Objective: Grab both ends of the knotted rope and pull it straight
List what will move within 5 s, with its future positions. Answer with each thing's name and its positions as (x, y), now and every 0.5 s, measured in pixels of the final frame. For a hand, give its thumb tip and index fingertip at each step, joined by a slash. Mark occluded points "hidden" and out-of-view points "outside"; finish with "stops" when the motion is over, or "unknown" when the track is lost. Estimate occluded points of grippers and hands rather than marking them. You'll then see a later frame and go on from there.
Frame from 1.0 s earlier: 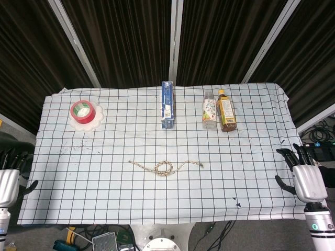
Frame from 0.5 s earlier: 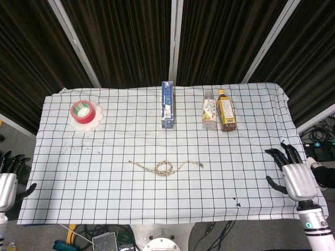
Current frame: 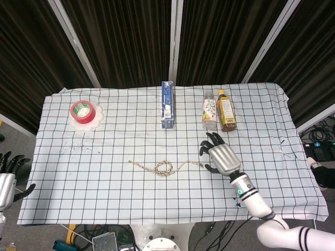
left robot hand: (35, 185)/(30, 159) (34, 184)/(29, 159) (33, 183)/(29, 159) (33, 183)/(29, 158) (53, 174)/(52, 152) (95, 163)/(100, 147) (125, 163)/(129, 152) (135, 169)/(137, 161) (137, 166)/(138, 162) stops
right robot hand: (206, 165)/(201, 155) (189, 166)/(185, 159) (186, 164)/(183, 160) (184, 163)/(182, 160) stops

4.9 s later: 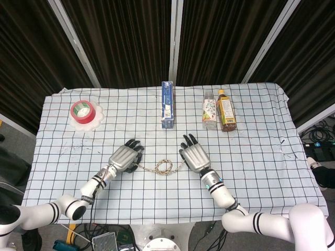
beige braided rope: (165, 167) (165, 167) (165, 167) (164, 165) (164, 163) (167, 163) (171, 164) stops
left robot hand: (136, 166)/(138, 163) (136, 166)/(138, 163) (136, 166)/(137, 163) (132, 163)/(133, 160) (123, 162)/(124, 159) (110, 163)/(111, 160) (104, 165)/(105, 161) (100, 164)/(101, 161) (100, 164)/(101, 161) (100, 166)/(102, 161) (102, 168)/(105, 158)
right robot hand: (185, 161)/(183, 158) (186, 161)/(184, 158) (186, 161)/(184, 158) (190, 158)/(188, 155) (201, 155)/(199, 152) (223, 153)/(222, 150) (241, 153)/(239, 150) (246, 153)/(244, 150) (246, 155)/(244, 152) (245, 158)/(243, 152) (244, 163)/(240, 146)

